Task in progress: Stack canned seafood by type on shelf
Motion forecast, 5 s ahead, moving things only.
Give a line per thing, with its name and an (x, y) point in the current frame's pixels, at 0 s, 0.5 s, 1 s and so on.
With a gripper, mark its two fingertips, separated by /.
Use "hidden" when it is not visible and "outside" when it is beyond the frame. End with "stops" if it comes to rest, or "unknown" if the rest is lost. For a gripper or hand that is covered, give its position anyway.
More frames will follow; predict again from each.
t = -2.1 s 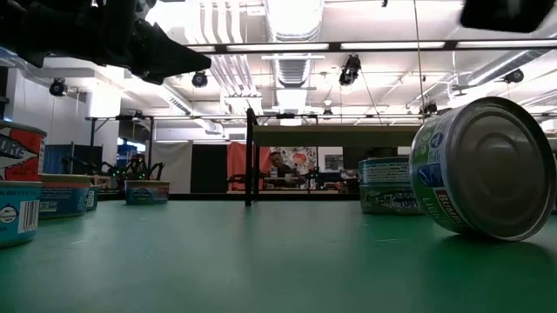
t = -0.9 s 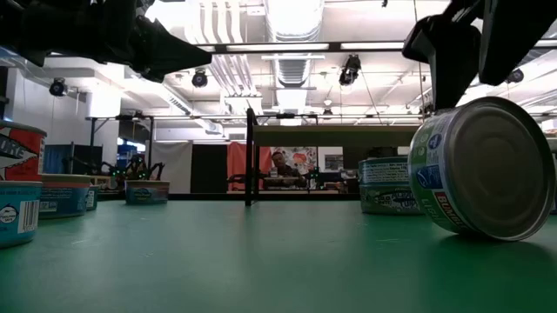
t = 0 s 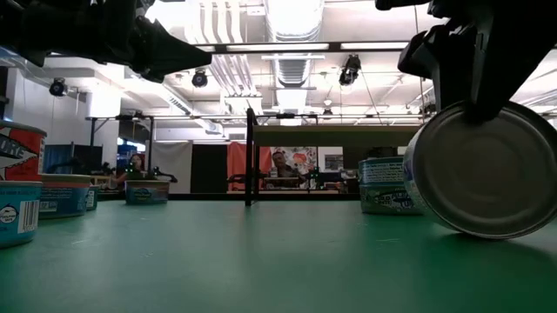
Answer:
green Bumble Bee tuna can: (481, 170) (476, 170) (475, 170) (468, 169) (462, 169) (452, 152) (413, 91) (376, 92) (340, 92) (318, 96) (320, 102)
robot's right gripper: (482, 116)/(453, 129) (476, 111)/(443, 127) (480, 119)/(445, 135) (475, 119)/(442, 135) (470, 121)/(445, 133) (471, 111)/(449, 125) (402, 30)/(395, 53) (332, 27)/(339, 39) (328, 66)/(335, 75) (323, 86)/(331, 95) (328, 94)/(336, 103)

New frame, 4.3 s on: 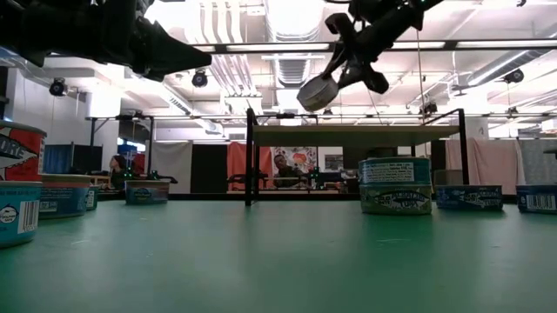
green Bumble Bee tuna can: (318, 93) (319, 100) (321, 106) (323, 113) (321, 120) (321, 120) (321, 120) (321, 120) (321, 120) (325, 120) (331, 119)
robot's right gripper: (324, 80)/(331, 89) (326, 89)/(334, 98) (329, 98)/(337, 106) (328, 98)/(340, 110) (332, 100)/(345, 110) (312, 57)/(315, 63) (320, 74)/(320, 74) (318, 92)/(318, 92) (302, 110)/(302, 110) (317, 114)/(317, 114) (346, 105)/(346, 105)

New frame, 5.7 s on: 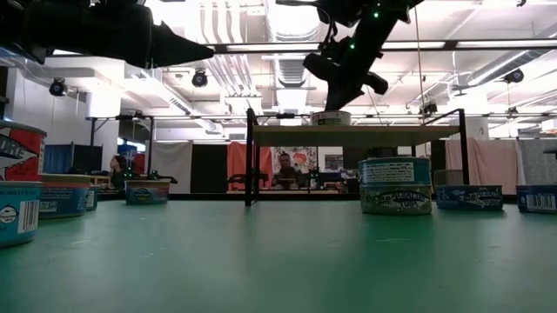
green Bumble Bee tuna can: (331, 119) (354, 118) (360, 118) (366, 118) (372, 118) (376, 119) (380, 119) (383, 119) (384, 119) (384, 119) (389, 119)
robot's right gripper: (329, 115)/(329, 115) (357, 115)/(357, 115) (377, 107)/(377, 107) (368, 89)/(368, 89) (365, 96)/(365, 96) (358, 108)/(358, 108) (382, 113)/(382, 113) (390, 102)/(390, 102) (389, 101)/(389, 101) (387, 101)/(387, 101) (375, 103)/(375, 103)

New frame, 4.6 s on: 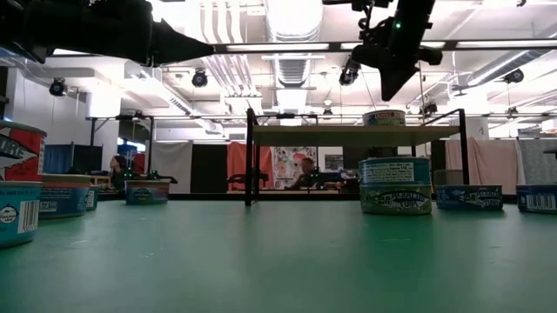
green Bumble Bee tuna can: (384, 119) (390, 119) (396, 119) (402, 119) (409, 119) (416, 119) stops
robot's left gripper: (214, 51)/(214, 51) (214, 51)/(214, 51) (214, 51)/(214, 51) (214, 51)/(214, 51) (214, 51)/(214, 51) (214, 51)/(214, 51) (214, 51)/(214, 51) (214, 51)/(214, 51) (214, 45)/(214, 45) (215, 37)/(215, 37) outside
robot's right gripper: (386, 101)/(386, 101) (374, 106)/(375, 106) (380, 116)/(380, 116) (395, 115)/(395, 115) (403, 114)/(403, 114) (408, 114)/(408, 114) (403, 108)/(403, 108) (407, 100)/(408, 100) (363, 64)/(364, 64) (368, 61)/(368, 61) outside

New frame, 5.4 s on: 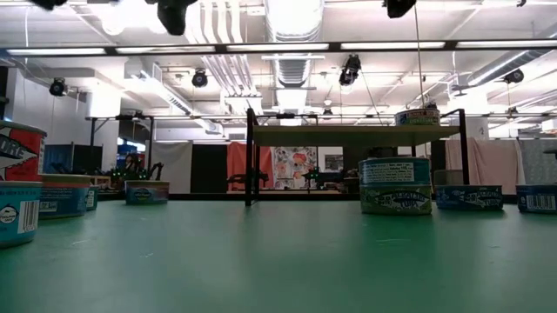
blue and pink salmon can: (47, 197) (47, 197) (47, 197) (47, 197) (52, 197) (76, 197) (108, 198) (116, 198) stops
robot's left gripper: outside (241, 24)/(241, 24) (152, 99)/(152, 99) (77, 111)/(77, 111) (40, 170)/(40, 170) (77, 178)/(77, 178) (122, 165)/(122, 165) (106, 157)/(106, 157) (105, 145)/(105, 145) (125, 112)/(125, 112) (138, 132)/(138, 132)
robot's right gripper: outside (388, 40)/(388, 40) (396, 78)/(396, 78) (388, 99)/(388, 99) (379, 87)/(379, 87) (369, 63)/(369, 63) (368, 61)/(368, 61) (371, 54)/(371, 54) (374, 32)/(374, 32) stops

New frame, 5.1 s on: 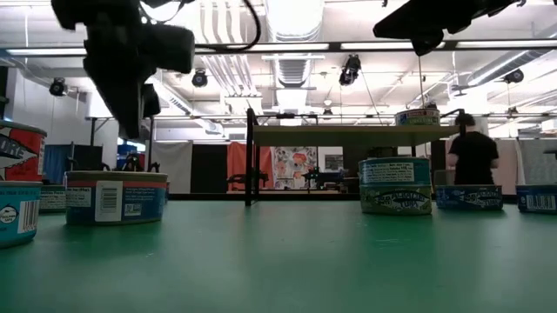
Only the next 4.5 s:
blue and pink salmon can: (116, 198) (116, 198) (116, 198) (132, 198) (149, 195) (171, 197) stops
robot's left gripper: (132, 138)/(132, 138) (139, 153)/(131, 147) (130, 189)/(111, 181) (133, 192)/(131, 191) (170, 160)/(170, 160) (195, 133)/(195, 133) (174, 137)/(174, 137) (140, 152)/(140, 152) (140, 165)/(140, 165) (135, 180)/(135, 180)
robot's right gripper: (375, 33)/(375, 33) (379, 45)/(378, 45) (379, 45)/(379, 46) (378, 44)/(378, 44) (378, 44)/(378, 44) (378, 44)/(378, 44) (379, 54)/(379, 54) (326, 70)/(326, 70) (288, 77)/(288, 77) (240, 108)/(240, 108)

